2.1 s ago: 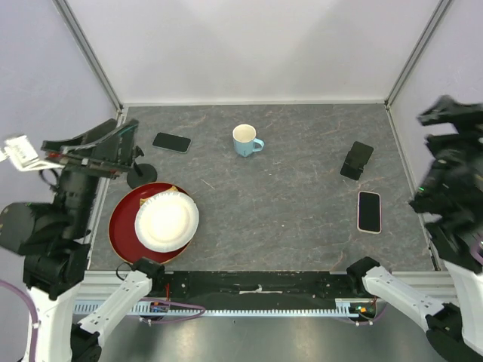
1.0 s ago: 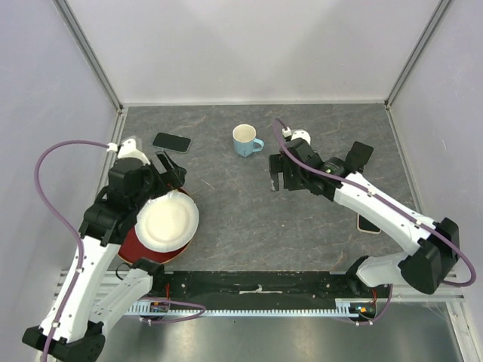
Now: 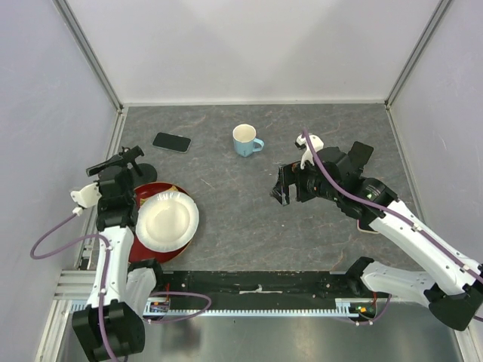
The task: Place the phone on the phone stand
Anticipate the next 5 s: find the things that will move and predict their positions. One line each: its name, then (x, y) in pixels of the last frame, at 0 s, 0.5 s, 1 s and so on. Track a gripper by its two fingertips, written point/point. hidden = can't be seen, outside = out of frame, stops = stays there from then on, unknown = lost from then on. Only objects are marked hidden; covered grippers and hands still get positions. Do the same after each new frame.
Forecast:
black round-base phone stand: (140, 168) (140, 168) (140, 168) (140, 166) (152, 160) (201, 158) (231, 197) (241, 198) (251, 193) stops
robot's left gripper: (124, 179)/(114, 156) (121, 167)/(112, 146) (123, 160)/(117, 144) (120, 156)/(117, 147) (130, 137)/(127, 129) (185, 137)/(183, 129) (226, 178)/(226, 171) (234, 181)/(234, 173) (245, 176)/(245, 166) (231, 194)/(232, 175) (182, 166)/(197, 147)
robot's right gripper: (272, 191)/(295, 183) (275, 190)/(298, 182) (276, 191)/(300, 183) (276, 191)/(300, 183) (274, 191)/(298, 183) (267, 192)/(290, 186) (261, 196)/(283, 191) (256, 198)/(277, 192) (262, 194)/(285, 189) (273, 195)/(295, 192) (280, 193)/(305, 189)

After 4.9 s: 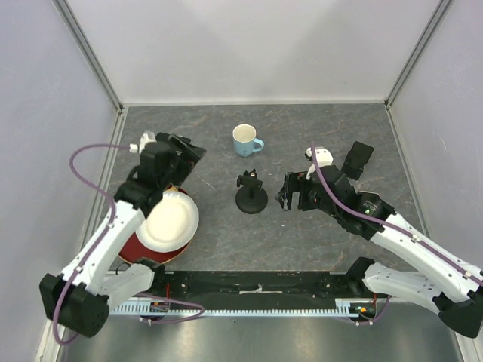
black phone with light blue case: (172, 143) (172, 143) (172, 143) (172, 143) (167, 145) (163, 145) stops
robot's left gripper: (190, 169)/(203, 150) (171, 162)/(182, 143) (185, 128)/(188, 119) (191, 133)/(193, 126) (186, 148)/(189, 141) (167, 165)/(178, 153) (144, 156)/(164, 144) (144, 159)/(164, 151) (152, 163)/(173, 157) (153, 163)/(173, 157) (154, 152)/(174, 148)
robot's right gripper: (278, 195)/(303, 191) (283, 183)/(309, 179) (297, 171)/(323, 172) (291, 165)/(316, 165) (278, 163)/(299, 162) (277, 165)/(297, 163) (280, 164)/(302, 162) (281, 166)/(303, 164) stops

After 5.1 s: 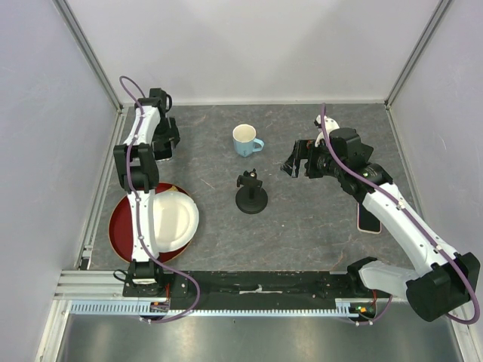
black phone with light blue case: (162, 145) (160, 145) (157, 146) (156, 146) (157, 146) (159, 145) (160, 144) (161, 147) (163, 152) (170, 144) (184, 136)
robot's left gripper: (155, 152)/(174, 148) (167, 148)/(167, 148) (147, 147)/(167, 139) (138, 152)/(158, 143) (147, 155)/(164, 146) (152, 153)/(171, 146) (153, 152)/(171, 148) (153, 152)/(171, 148) (157, 159)/(174, 153) (168, 161)/(186, 154) (182, 130)/(199, 122)

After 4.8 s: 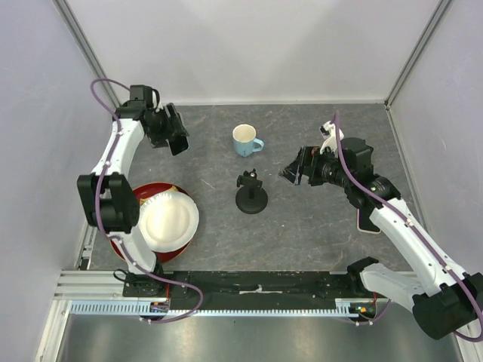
black phone with light blue case: (175, 138) (199, 134) (222, 130) (227, 137) (227, 137) (228, 139) (248, 138) (254, 156) (254, 170) stops
robot's left gripper: (171, 144)/(188, 135) (210, 127)/(229, 123) (220, 133)/(238, 132) (219, 144)/(237, 144) (220, 144)/(238, 144) (220, 144)/(237, 145) (220, 137)/(235, 147) (234, 142)/(241, 160) (241, 150)/(242, 170) (231, 140)/(237, 156) (242, 151)/(243, 159)
robot's right gripper: (281, 172)/(301, 170) (277, 167)/(297, 166) (257, 135)/(276, 136) (240, 119)/(253, 121) (230, 127)/(241, 128) (229, 127)/(232, 127) (249, 128)/(251, 127) (252, 147)/(253, 145) (252, 160)/(253, 158) stops

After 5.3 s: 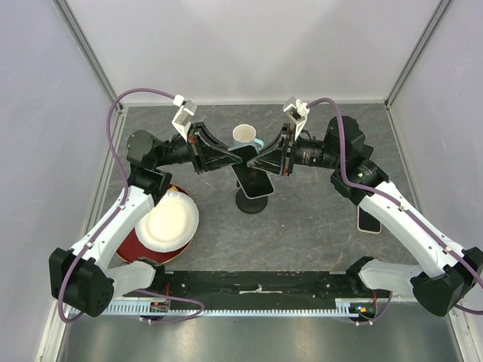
black phone with light blue case: (251, 172) (251, 171) (251, 173) (250, 175) (249, 177) (249, 180) (243, 173) (230, 161) (218, 149) (221, 150) (229, 156)
robot's left gripper: (242, 157)/(242, 157) (241, 156)/(241, 157) (243, 156)/(242, 160) (245, 156)/(244, 162) (249, 163)/(248, 166) (250, 164)/(250, 165) (243, 157)/(244, 158) (218, 137)/(220, 138) (211, 135)/(213, 136) (216, 138)/(218, 138) (226, 144)/(227, 145)
robot's right gripper: (248, 162)/(249, 159) (246, 173)/(250, 161) (248, 176)/(248, 175) (246, 178)/(246, 177) (244, 180)/(244, 179) (245, 180)/(247, 176) (255, 174)/(272, 161) (264, 186)/(282, 178) (257, 191)/(271, 187) (260, 189)/(265, 187) (267, 185)/(269, 184)

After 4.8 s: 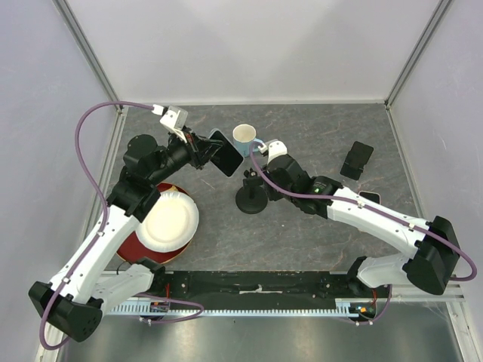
black phone with light blue case: (225, 152) (235, 162) (237, 164) (237, 164) (239, 166) (241, 168) (248, 177) (260, 188) (263, 183) (258, 179) (254, 178)
robot's left gripper: (221, 140)/(222, 141) (233, 150)/(234, 151) (234, 152)/(235, 153) (234, 151)/(235, 152) (235, 152)/(236, 153) (237, 154)/(238, 155) (248, 167)/(248, 169) (263, 183)/(262, 184) (271, 174)/(270, 176) (263, 171)/(263, 172) (260, 168)/(260, 169)
robot's right gripper: (266, 186)/(269, 184) (269, 185)/(271, 184) (268, 188)/(276, 182) (271, 185)/(277, 181) (268, 183)/(273, 179) (269, 182)/(271, 181) (268, 180)/(270, 179) (260, 176)/(261, 176) stops

